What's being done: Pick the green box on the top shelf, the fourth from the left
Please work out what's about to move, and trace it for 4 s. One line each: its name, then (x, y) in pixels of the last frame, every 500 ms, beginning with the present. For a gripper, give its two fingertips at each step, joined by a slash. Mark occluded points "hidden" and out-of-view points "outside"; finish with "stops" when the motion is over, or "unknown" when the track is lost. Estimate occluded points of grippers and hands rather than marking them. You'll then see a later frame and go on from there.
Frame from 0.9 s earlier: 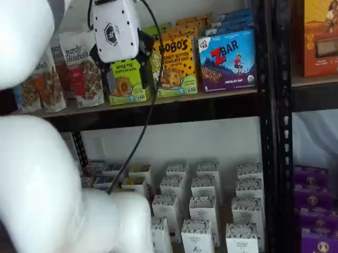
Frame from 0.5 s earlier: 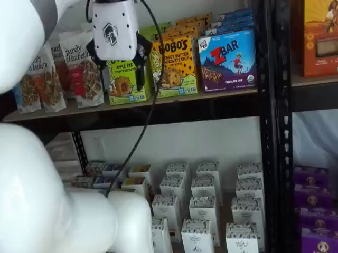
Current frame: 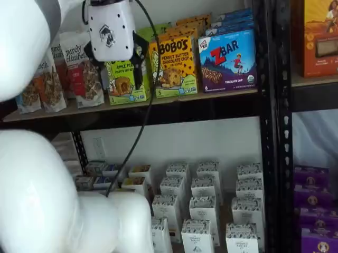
white gripper with black fingers: (102, 91)/(138, 89) (102, 90)/(137, 88) (102, 88)/(135, 86) (101, 86)/(134, 84) (101, 84)/(132, 81) (101, 81)/(132, 77) (100, 76)/(130, 71) (99, 69)/(128, 64) (98, 65)/(126, 60)

